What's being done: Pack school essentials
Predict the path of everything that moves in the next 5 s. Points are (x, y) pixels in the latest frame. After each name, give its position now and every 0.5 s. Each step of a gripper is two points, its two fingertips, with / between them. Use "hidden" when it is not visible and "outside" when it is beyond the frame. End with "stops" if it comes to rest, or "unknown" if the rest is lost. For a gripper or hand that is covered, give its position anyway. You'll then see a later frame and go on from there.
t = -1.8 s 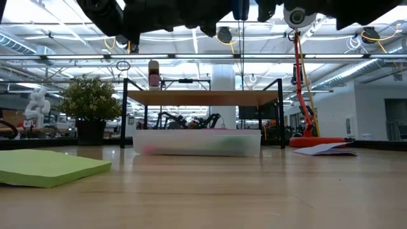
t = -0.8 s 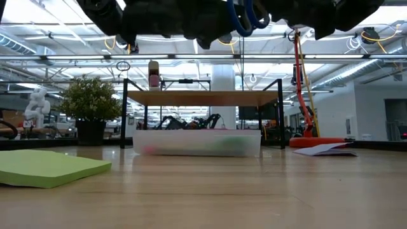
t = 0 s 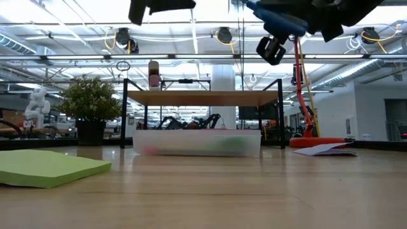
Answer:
blue-handled scissors: (263, 11) (259, 14) (260, 13) (256, 25) (236, 59) (221, 91) (219, 90) (214, 91) (207, 100) (212, 107) (209, 117)
robot's left gripper: outside/(196, 2) outside/(211, 17) (214, 11)/(213, 12) (206, 31)/(206, 31) (186, 58)/(186, 58) (171, 95)/(171, 95) (175, 106)/(175, 106) (158, 94)/(158, 94) (157, 88)/(157, 88) (161, 98)/(161, 98) (159, 110)/(159, 109)
robot's right gripper: (258, 9)/(257, 13) (253, 8)/(251, 14) (255, 9)/(254, 15) (240, 10)/(234, 37) (250, 6)/(243, 36) (279, 13)/(269, 42) (288, 19)/(274, 47) (293, 20)/(277, 48) (298, 9)/(279, 39) (301, 3)/(281, 34) (302, 2)/(281, 34)

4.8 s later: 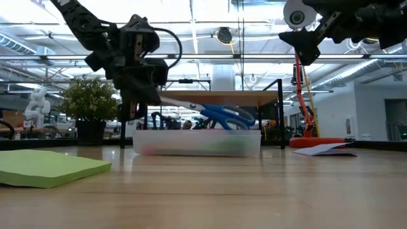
blue-handled scissors: (211, 111) (205, 126) (202, 141) (201, 144) stops
robot's left gripper: (158, 102)/(158, 102) (161, 115)/(162, 110) (150, 118)/(153, 106) (151, 106)/(152, 97) (173, 89)/(174, 83) (186, 131)/(186, 131) (178, 144)/(179, 144) (181, 134)/(182, 134) (189, 127)/(189, 127) (183, 126)/(183, 126) (196, 107)/(196, 107)
robot's right gripper: (302, 2)/(281, 33) (302, 2)/(281, 34) (302, 2)/(281, 34) (302, 2)/(281, 34) (291, 18)/(277, 44) (292, 19)/(277, 45) (292, 21)/(278, 46) (292, 21)/(278, 46) (292, 21)/(278, 46) (303, 52)/(289, 73) (343, 108)/(329, 111)

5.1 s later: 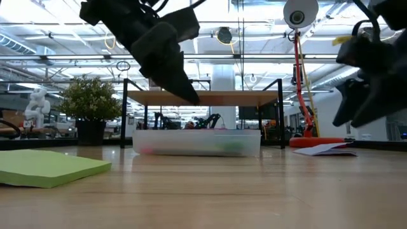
lilac sticky note pad: (325, 149) (322, 148) (320, 147) (312, 139) (286, 102) (252, 66) (234, 60) (220, 62) (219, 73) (227, 90) (229, 104)
robot's left gripper: (198, 103)/(198, 103) (200, 97)/(200, 97) (202, 97)/(202, 96) (218, 79)/(218, 78) (218, 76)/(218, 76) (180, 70)/(180, 70) (151, 78)/(151, 78) (147, 66)/(147, 65) (144, 58)/(144, 58) (147, 52)/(147, 52) (147, 52)/(147, 52)
robot's right gripper: (350, 118)/(335, 118) (352, 148)/(339, 140) (346, 146)/(345, 146) (339, 132)/(339, 132) (314, 85)/(314, 85) (277, 45)/(277, 45) (247, 24)/(247, 24) (235, 38)/(235, 38) (239, 50)/(239, 50) (246, 71)/(247, 71) (252, 89)/(252, 89)

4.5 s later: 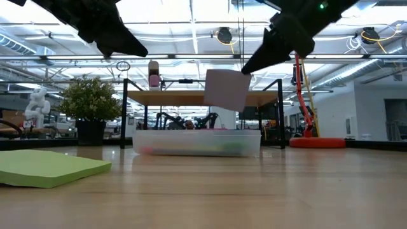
lilac sticky note pad: (227, 90) (229, 104) (232, 119) (233, 127) (233, 127) (233, 128) (231, 129) (228, 132) stops
robot's left gripper: (147, 52)/(147, 52) (147, 52)/(147, 52) (147, 52)/(147, 51) (145, 51)/(145, 50) (129, 14)/(128, 11) (129, 8)/(128, 5) (129, 8)/(128, 6) (124, 7)/(123, 5) (40, 5)/outside (8, 127)/outside (19, 149)/outside
robot's right gripper: (246, 71)/(247, 71) (252, 89)/(252, 89) (252, 99)/(252, 99) (248, 89)/(247, 89) (256, 92)/(255, 94) (243, 114)/(243, 114) (236, 125)/(236, 125) (230, 83)/(230, 83) (269, 37)/(269, 37) (290, 23)/(290, 23) (298, 19)/(298, 19)

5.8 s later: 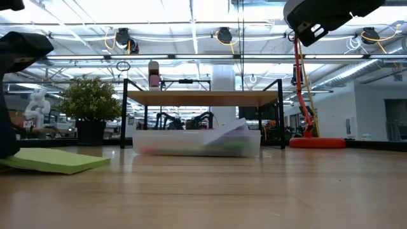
green sticky note pad: (51, 160) (42, 161) (39, 163) (41, 162) (49, 153) (79, 105) (132, 49) (166, 30) (183, 28) (199, 27) (205, 26)
robot's left gripper: (8, 155)/(7, 156) outside (11, 161)/outside outside outside (47, 89)/(47, 89) (109, 20)/(108, 20) outside outside outside (190, 15)/(198, 13)
robot's right gripper: (299, 20)/(299, 20) (299, 20)/(299, 20) (299, 19)/(299, 19) (300, 19)/(300, 19) (301, 19)/(301, 19) (301, 19)/(301, 19) (262, 16)/(259, 18) outside/(216, 2) (215, 3)/(213, 4) (216, 10)/(216, 10) (216, 10)/(216, 10)

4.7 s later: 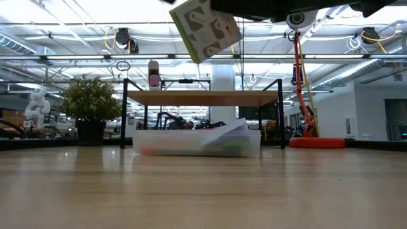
green sticky note pad: (205, 27) (205, 25) (205, 24) (191, 37) (186, 63) (180, 90) (174, 116) (174, 120) (186, 100) (182, 113) (170, 124)
robot's left gripper: outside (191, 19)/(197, 18) (186, 25)/(186, 25) (176, 37)/(175, 38) (167, 55)/(167, 56) (169, 88)/(168, 89) (163, 106)/(162, 109) (163, 116)/(161, 120) (173, 96)/(172, 97) (173, 103)/(172, 106) (166, 112)/(162, 120)
robot's right gripper: (216, 11)/(216, 11) (215, 9)/(215, 10) (215, 8)/(215, 8) (228, 5)/(226, 10) (282, 5)/(273, 14) (290, 7)/(282, 15) (288, 8)/(281, 16) (288, 8)/(280, 16) (288, 8)/(280, 16) (290, 18)/(282, 24) (289, 14)/(281, 21)

